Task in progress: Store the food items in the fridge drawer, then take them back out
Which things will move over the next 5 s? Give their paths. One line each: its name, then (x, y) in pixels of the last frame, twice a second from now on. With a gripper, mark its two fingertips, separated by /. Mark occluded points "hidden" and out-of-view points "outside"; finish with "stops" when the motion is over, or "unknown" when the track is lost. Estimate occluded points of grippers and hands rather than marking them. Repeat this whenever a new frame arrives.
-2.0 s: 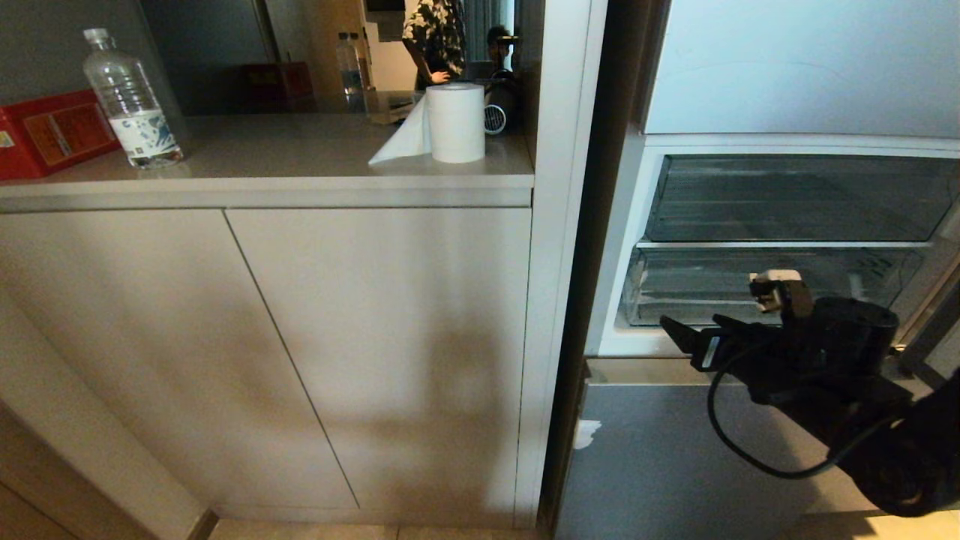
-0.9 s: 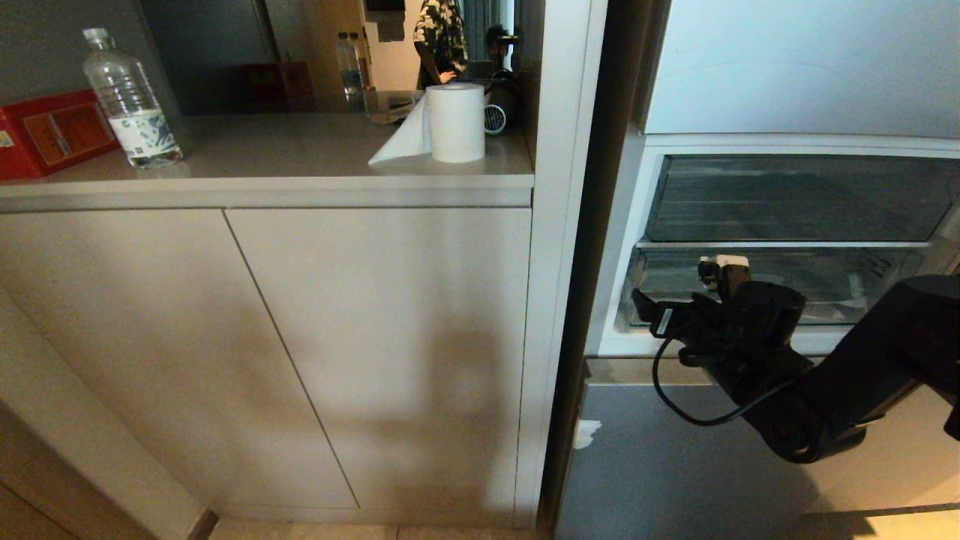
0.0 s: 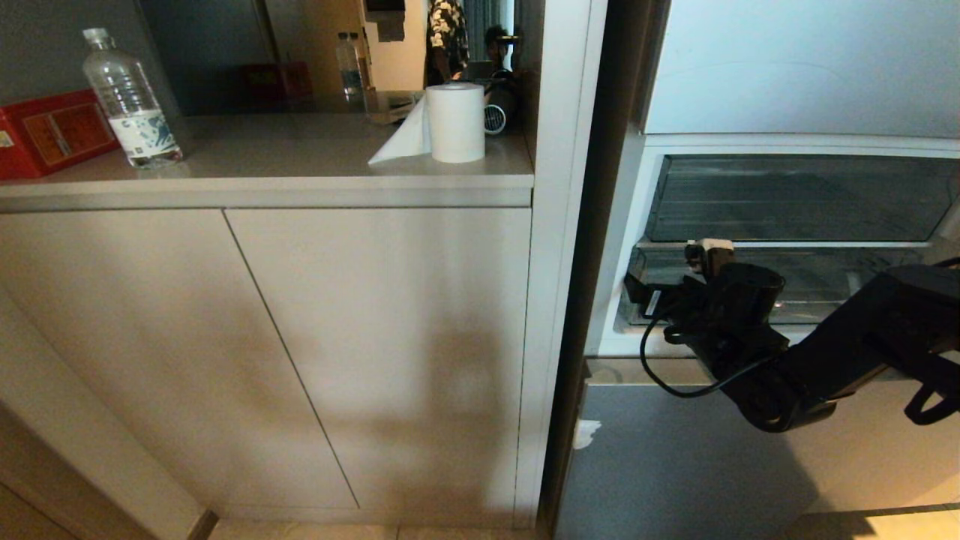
clear plastic fridge drawer: (768, 276) (768, 276) (768, 276) (769, 277) (774, 283) (787, 300) (799, 316) (801, 320) (801, 320) (803, 322) (809, 339)
robot's right gripper: (619, 271)/(677, 275) (618, 267)/(675, 271) (624, 269)/(655, 270) (629, 270)/(632, 271) (636, 278)/(639, 278) (662, 309)/(665, 309) (717, 343)/(762, 344) (800, 324)/(882, 330) (751, 289)/(838, 293) (722, 302)/(801, 306) (725, 328)/(806, 338)

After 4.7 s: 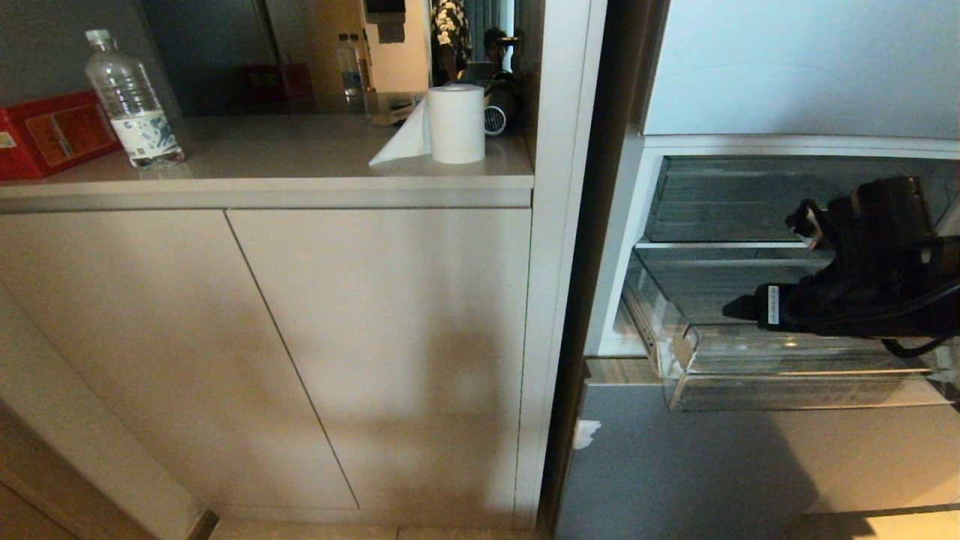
clear plastic fridge drawer: (804, 324) (812, 347) (816, 357) (816, 357) (816, 357) (816, 357) (816, 357) (810, 355) (703, 330) (561, 314) (509, 314)
robot's right gripper: (719, 308)/(797, 314) (736, 333)/(820, 345) (766, 319)/(852, 333) (896, 338)/(924, 342) outside outside outside outside outside outside outside

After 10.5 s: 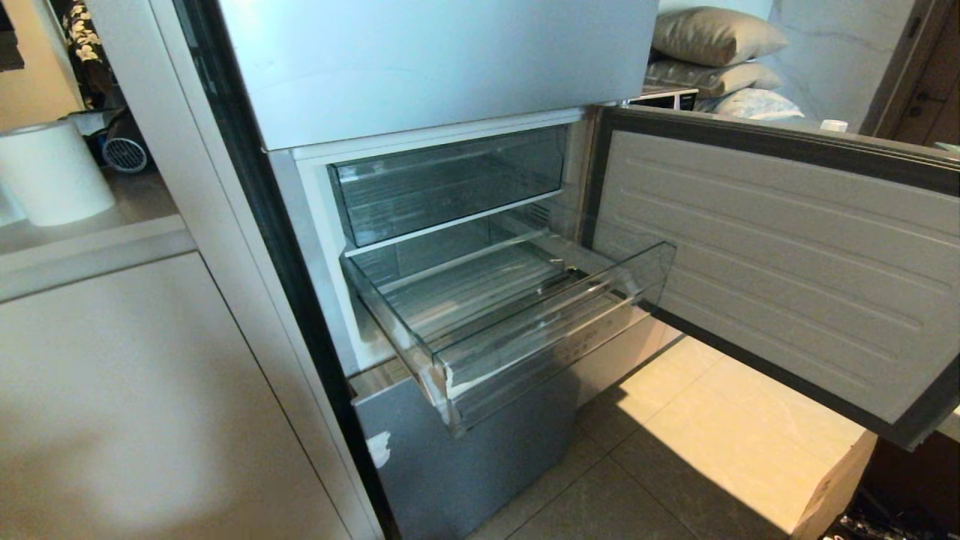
red apple: hidden hidden hidden hidden hidden hidden (945, 489) (939, 532) hidden hidden hidden

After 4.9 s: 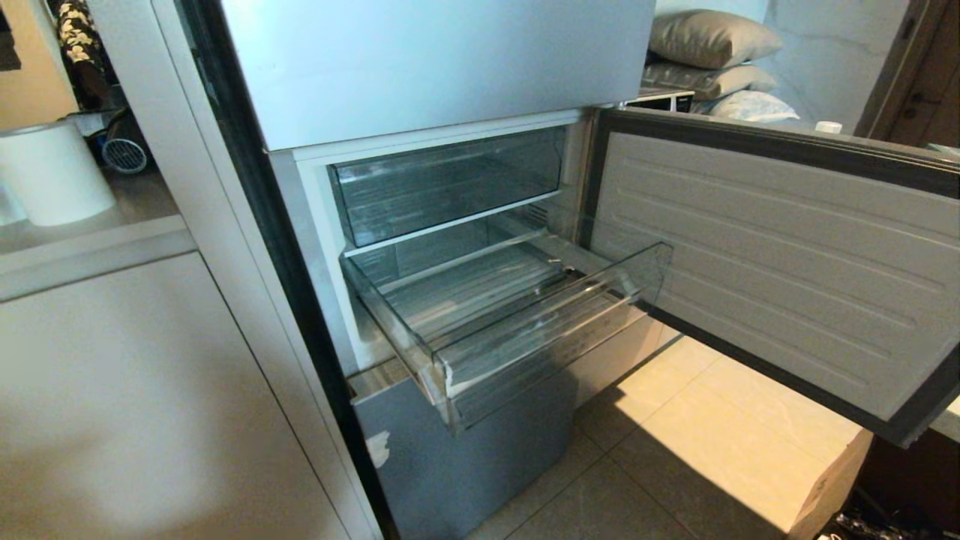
clear plastic fridge drawer: (501, 314) (623, 318) (652, 322) (675, 326) (691, 328) stops
red apple: hidden hidden hidden hidden (825, 327) (725, 276) (683, 283) (655, 289) (664, 290) (678, 307) (704, 321)
robot's right gripper: outside outside outside (937, 445)/outside (789, 294)/(832, 292) (700, 260)/(736, 261) (670, 266)/(711, 268) (692, 241)/(731, 244) (797, 285)/(799, 285) (920, 466)/(922, 466) outside

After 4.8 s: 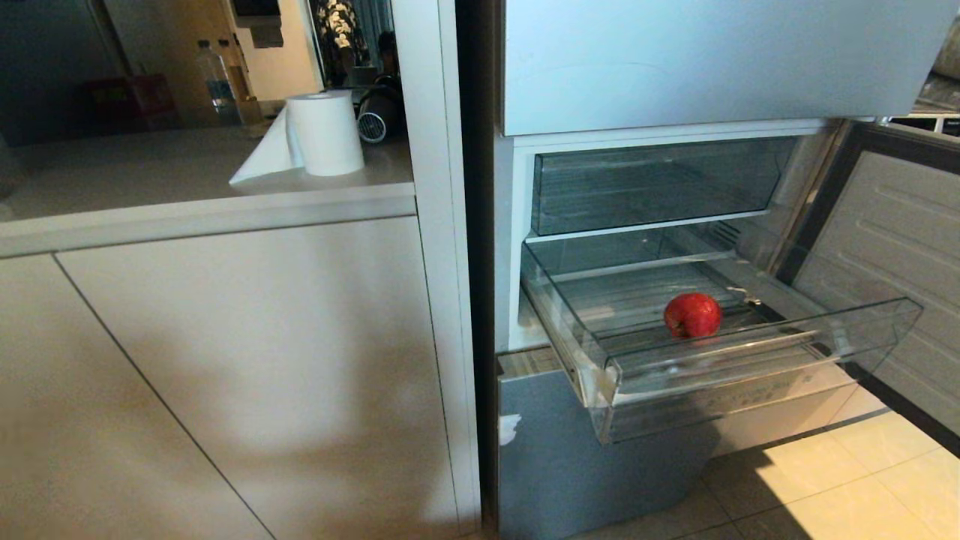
clear plastic fridge drawer: (691, 328) (688, 328) (632, 325) (502, 319) (436, 318) (422, 320) stops
red apple: (691, 316) (720, 332) (687, 335) (563, 314) (502, 307) stops
robot's right gripper: outside outside outside outside outside outside outside outside outside outside (941, 299)/outside

